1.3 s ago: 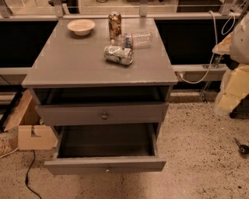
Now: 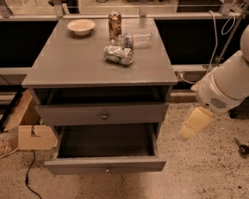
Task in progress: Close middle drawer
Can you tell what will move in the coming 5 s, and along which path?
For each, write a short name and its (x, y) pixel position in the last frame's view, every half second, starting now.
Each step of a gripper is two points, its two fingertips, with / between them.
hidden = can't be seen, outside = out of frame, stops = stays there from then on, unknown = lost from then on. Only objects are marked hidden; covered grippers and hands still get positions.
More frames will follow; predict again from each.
gray drawer with round knob: (107, 148) (107, 148) (107, 148) (107, 148) (107, 148) (107, 148) (107, 148) (107, 148) (107, 144) (107, 139) (107, 138)
robot gripper with yellow fingers: (181, 138)/(192, 89) (173, 159)/(180, 110) (161, 185)/(164, 138) (144, 185)/(146, 159) (139, 182)/(139, 170) (141, 179)/(139, 175) (142, 180)/(142, 177) (139, 175)/(139, 172) (138, 170)/(137, 168) (136, 162)/(135, 159) (135, 160)/(135, 157)

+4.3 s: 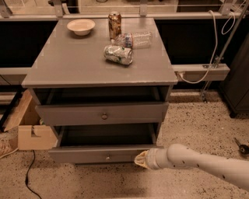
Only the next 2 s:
gray drawer with round knob: (107, 140) (107, 138) (108, 136) (108, 133) (108, 129)
robot gripper with yellow fingers: (136, 162)/(135, 159) (135, 161)/(135, 158) (134, 158)/(134, 155) (134, 154)/(134, 151) (135, 147)/(134, 144)

